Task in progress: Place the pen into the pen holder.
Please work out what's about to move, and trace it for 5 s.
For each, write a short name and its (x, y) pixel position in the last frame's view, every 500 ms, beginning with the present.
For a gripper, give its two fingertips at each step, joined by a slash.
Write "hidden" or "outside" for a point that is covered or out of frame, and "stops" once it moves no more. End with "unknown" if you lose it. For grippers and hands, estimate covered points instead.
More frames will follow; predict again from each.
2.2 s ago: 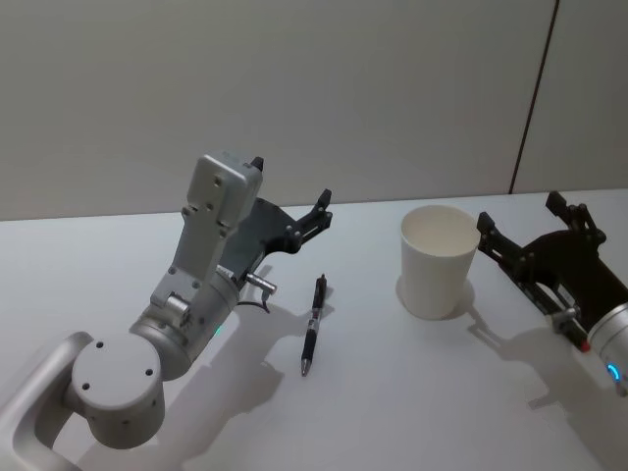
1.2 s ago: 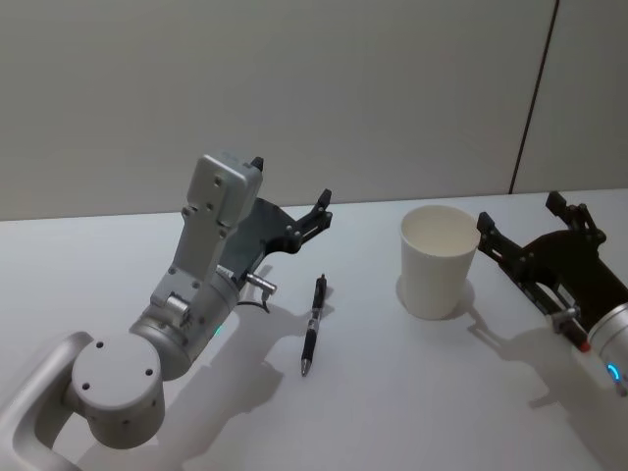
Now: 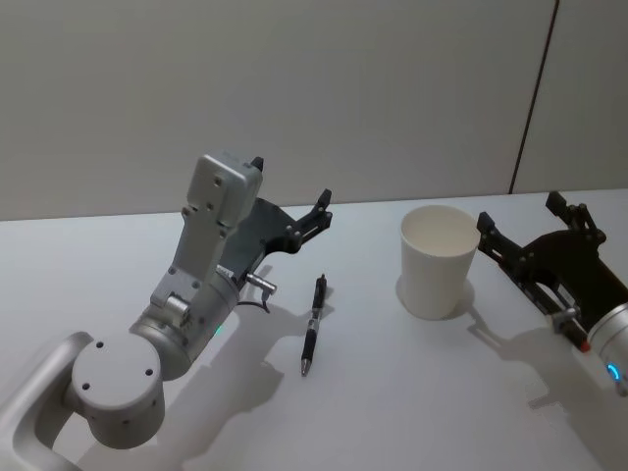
robot's right gripper: (483, 218)/(549, 197) (483, 218)/(549, 197) (483, 218)/(549, 197) (483, 218)/(549, 197) (494, 213)/(537, 199) (511, 210)/(523, 206) (515, 210)/(521, 208) (499, 211)/(532, 201) (497, 205)/(560, 184) (530, 192)/(595, 169) (537, 208)/(599, 185)

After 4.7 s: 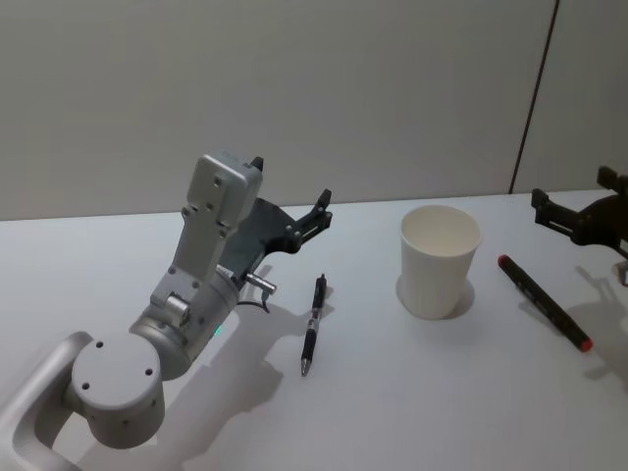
robot's right gripper: (535, 196)/(600, 172) (538, 217)/(599, 194) (533, 235)/(592, 214) (518, 250)/(575, 229) (507, 261)/(563, 241) (500, 273)/(555, 253) (493, 279)/(548, 261) (490, 281)/(544, 263) (494, 280)/(536, 266) (497, 279)/(533, 267) (500, 278)/(531, 268)

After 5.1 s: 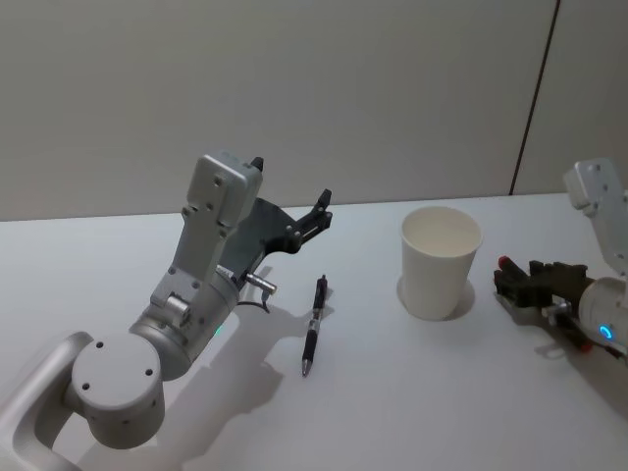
black marker with red ends: (544, 303) (544, 303) (544, 303) (544, 304) (544, 304) (544, 305) (540, 265) (539, 208) (544, 140) (520, 120) (476, 131)
robot's right gripper: (500, 278)/(531, 269) (503, 278)/(528, 270) (506, 277)/(526, 271) (509, 277)/(524, 272) (512, 276)/(522, 273) (511, 276)/(522, 272) (507, 240)/(518, 236) (509, 175)/(521, 170) (517, 98)/(530, 93) (511, 68)/(525, 63) (452, 93)/(465, 87)

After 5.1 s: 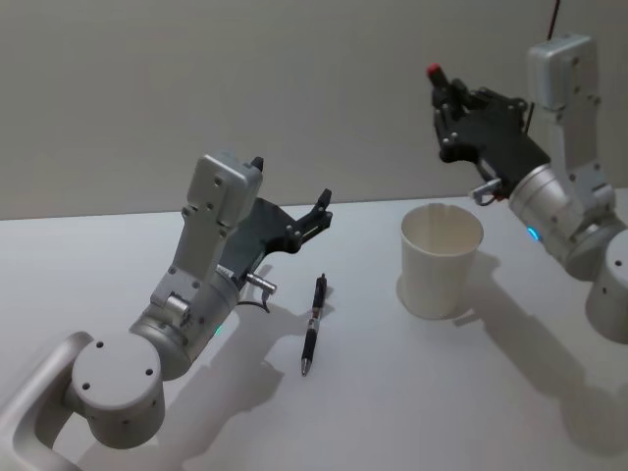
black marker with red ends: (467, 133) (444, 148) (434, 165) (423, 177) (425, 208) (428, 222) (431, 238) (432, 245) stops
robot's right gripper: (438, 93)/(451, 86) (416, 107)/(428, 101) (405, 123)/(418, 117) (394, 135)/(406, 128) (397, 167)/(408, 160) (396, 178)/(407, 171) (385, 186)/(415, 166) (375, 193)/(429, 158) (424, 164)/(485, 129) (503, 172)/(561, 146) (514, 188)/(572, 164)

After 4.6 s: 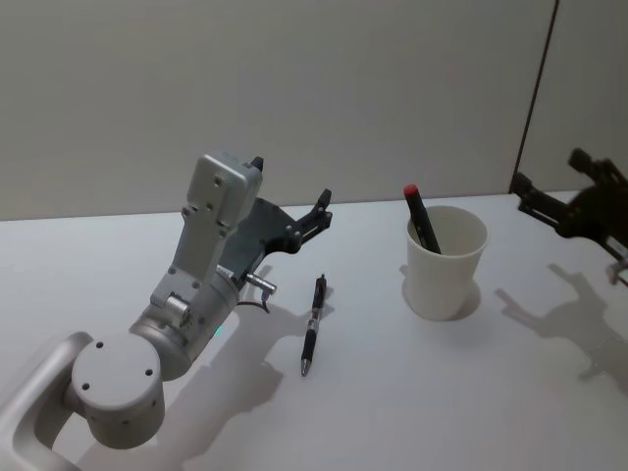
robot's left gripper: (260, 165)/(323, 197) (260, 165)/(323, 197) (260, 165)/(323, 197) (260, 166)/(323, 198) (255, 180)/(318, 208) (258, 222)/(319, 250) (262, 241)/(324, 267) (274, 262)/(334, 289) (278, 286)/(338, 313) (274, 305)/(332, 332) (272, 315)/(329, 343)
robot's right gripper: (517, 179)/(574, 155) (509, 192)/(568, 169) (486, 214)/(551, 193) stops

